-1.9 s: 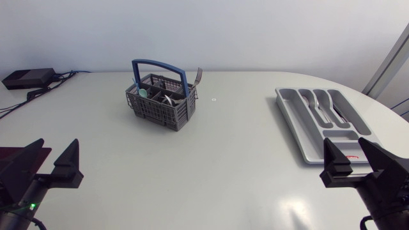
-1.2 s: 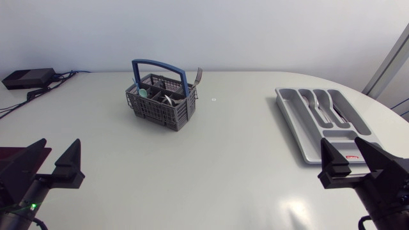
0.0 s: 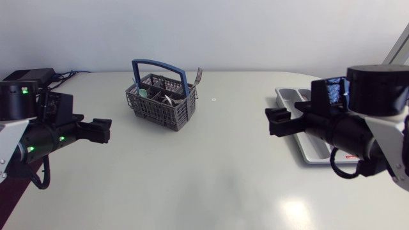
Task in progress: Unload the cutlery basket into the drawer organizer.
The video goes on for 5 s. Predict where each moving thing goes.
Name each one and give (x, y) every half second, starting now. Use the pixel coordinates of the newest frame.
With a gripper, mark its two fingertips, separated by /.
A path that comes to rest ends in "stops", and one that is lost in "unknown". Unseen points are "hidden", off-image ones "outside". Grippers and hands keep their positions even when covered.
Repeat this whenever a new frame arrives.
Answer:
gray cutlery basket with blue handle: (162, 100) (162, 100) (162, 100) (162, 100) (162, 100) (168, 105) (185, 127) (192, 135) (194, 136) (194, 134) (193, 131)
blue straw: (138, 93) (138, 93) (138, 93) (138, 93) (138, 93) (144, 98) (162, 121) (168, 133) (169, 135) (172, 136) (175, 138)
mint green plastic spoon: (146, 100) (146, 100) (146, 100) (146, 100) (147, 100) (152, 105) (171, 128) (181, 139) (184, 140) (189, 138) (192, 137)
small metal spoon: (170, 104) (170, 104) (170, 104) (170, 104) (170, 104) (176, 111) (197, 137) (206, 147) (207, 147) (211, 142) (213, 136)
robot's left gripper: (85, 115)/(114, 122) (104, 116)/(128, 126) (111, 114)/(132, 122) (112, 111)/(133, 119) (110, 108)/(131, 117) (107, 105)/(129, 114) (109, 107)/(130, 115) (128, 118)/(145, 125) (148, 122)/(152, 124) (157, 131)/(159, 132) (154, 135)/(155, 136)
robot's right gripper: (263, 111)/(294, 106) (222, 105)/(247, 97) (189, 99)/(208, 88) (171, 76)/(181, 70) (176, 82)/(181, 79) (183, 88)/(187, 86) (211, 120)/(214, 118) (237, 142)/(250, 127) (237, 155)/(238, 153) (231, 150)/(232, 149) (228, 134)/(229, 134)

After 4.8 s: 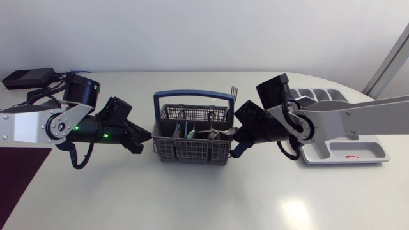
blue straw: (175, 138) (175, 138) (174, 137) (174, 137) (174, 137) (170, 134) (159, 115) (165, 104) (194, 119) (212, 122) (218, 125)
robot's left gripper: (155, 135)/(156, 137) (153, 136)/(154, 137) (138, 120)/(142, 124) (168, 126)/(174, 135) (175, 127)/(181, 137) (179, 126)/(180, 127) (163, 102)/(163, 103) (155, 65)/(156, 65) (197, 102)/(198, 102) (215, 96)/(215, 96) (214, 96)/(217, 98)
robot's right gripper: (229, 138)/(230, 137) (228, 134)/(229, 133) (242, 139)/(251, 132) (244, 143)/(254, 133) (240, 146)/(250, 135) (238, 147)/(248, 136) (234, 152)/(244, 141) (231, 151)/(242, 137) (216, 146)/(226, 132) (204, 138)/(214, 127) (207, 134)/(208, 133)

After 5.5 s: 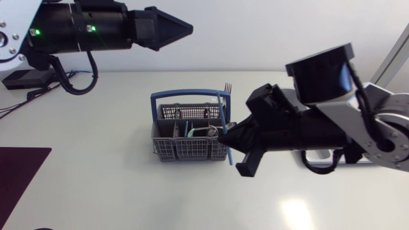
blue straw: (224, 128) (267, 122) (309, 116) (307, 123) (305, 127) (304, 131) (302, 134) (302, 135) (302, 135) hidden hidden
blue straw: (186, 135) (186, 135) (186, 135) (186, 135) (186, 135) (186, 134) (185, 134) (184, 109) (190, 93) (215, 119) (222, 125)
robot's left gripper: (178, 28)/(195, 29) (175, 86)/(189, 103) (181, 106)/(191, 129) (186, 118)/(194, 142) (185, 112)/(193, 133) (186, 121)/(191, 132) (190, 126)/(191, 127) (182, 89)/(182, 89) (191, 76)/(191, 77) (221, 106)/(222, 107) (224, 109)/(224, 109)
robot's right gripper: (220, 140)/(221, 139) (285, 122)/(285, 122) (304, 123)/(305, 123) (304, 129)/(305, 128) (298, 129)/(313, 127) (287, 126)/(304, 122) (280, 129)/(297, 124) (271, 126)/(289, 117) (251, 133)/(268, 116) (223, 144)/(237, 127) (216, 141)/(223, 133)

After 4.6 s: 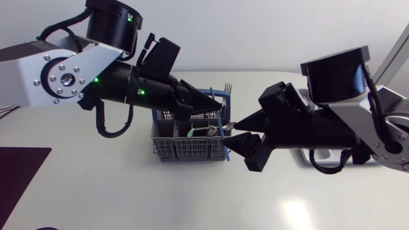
blue straw: (220, 124) (222, 125) (224, 128) (283, 121) (307, 118) (307, 129) (307, 137) (307, 137) (307, 137) hidden hidden
mint green plastic spoon: (192, 135) (192, 135) (192, 135) (192, 135) hidden hidden hidden hidden hidden hidden (218, 107)
robot's left gripper: (222, 107)/(222, 107) (224, 108)/(225, 109) (213, 76)/(224, 80) (179, 69)/(196, 80) (182, 103)/(197, 122) (182, 115)/(195, 134) (184, 123)/(193, 139) (191, 131)/(195, 138) (193, 132)/(194, 132) (185, 103)/(185, 103) (204, 87)/(204, 88)
robot's right gripper: (220, 144)/(234, 128) (217, 140)/(221, 135) (220, 141)/(220, 141) (284, 129)/(284, 128) (303, 125)/(304, 125) (302, 130)/(306, 130) (298, 131)/(312, 130) (297, 130)/(313, 128) (298, 131)/(315, 129) (292, 129)/(309, 125) (278, 119)/(297, 107)

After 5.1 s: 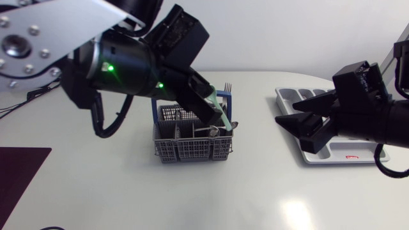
mint green plastic spoon: (218, 107) (224, 113) (230, 118) (246, 123) (269, 127) (295, 133) (329, 141) (349, 139) (351, 148) (353, 154) (353, 154)
robot's left gripper: (214, 92)/(214, 93) (229, 107)/(229, 107) (229, 109)/(230, 110) (228, 109)/(229, 110) (215, 74)/(236, 78) (203, 75)/(223, 88) (203, 89)/(218, 108) (206, 92)/(221, 112) (208, 96)/(221, 119) (210, 103)/(218, 130) (211, 112)/(211, 137)
robot's right gripper: (272, 122)/(291, 109) (244, 135)/(259, 119) (230, 135)/(240, 124) (234, 130)/(236, 128) (240, 137)/(241, 136) (291, 137)/(292, 135) (329, 143)/(329, 142) (347, 141)/(347, 140) (351, 148)/(352, 145) (358, 143)/(365, 128) (336, 155)/(346, 135)

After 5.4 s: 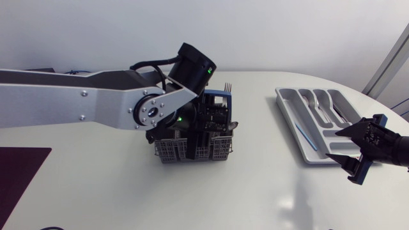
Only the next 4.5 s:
small metal spoon: hidden hidden hidden hidden (214, 127) (234, 128) (251, 129) (256, 132) (261, 135) (261, 136)
robot's left gripper: (216, 115)/(213, 132) (216, 119)/(214, 129) (216, 124)/(215, 127) (213, 122)/(213, 122) (207, 106)/(207, 106) (211, 84)/(211, 84) (243, 125)/(243, 125) (247, 130)/(247, 130) (249, 129)/(249, 129) (244, 130)/(249, 133)
robot's right gripper: (324, 157)/(334, 135) (313, 162)/(323, 140) (312, 164)/(321, 142) (310, 167)/(320, 145) (308, 167)/(319, 144) (301, 162)/(315, 136) (273, 155)/(291, 127) (260, 146)/(273, 128) (260, 141)/(264, 135) (260, 140)/(261, 139)

